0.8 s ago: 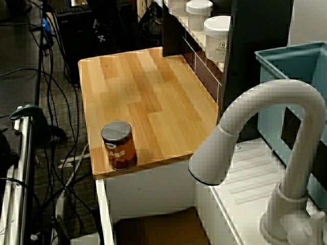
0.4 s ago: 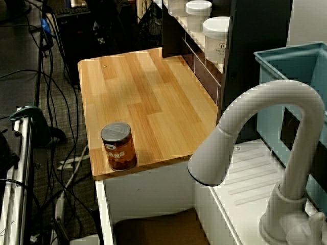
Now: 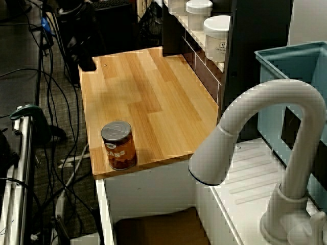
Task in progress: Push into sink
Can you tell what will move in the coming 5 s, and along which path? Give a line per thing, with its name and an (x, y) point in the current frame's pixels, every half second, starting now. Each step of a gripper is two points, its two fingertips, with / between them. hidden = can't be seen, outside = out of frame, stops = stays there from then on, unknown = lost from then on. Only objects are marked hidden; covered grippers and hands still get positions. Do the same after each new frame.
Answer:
orange can of beans: (119, 145) (119, 146) (119, 146) (119, 145) (119, 146) (124, 153) (146, 181) (168, 210) (190, 238) stops
black robot gripper: (91, 69)/(105, 53) (82, 101)/(101, 82) (86, 119)/(108, 101) (89, 133)/(114, 116) (88, 142)/(115, 125) (102, 150)/(127, 132) (112, 151)/(138, 132) (123, 152)/(148, 133) (134, 154)/(158, 133) stops

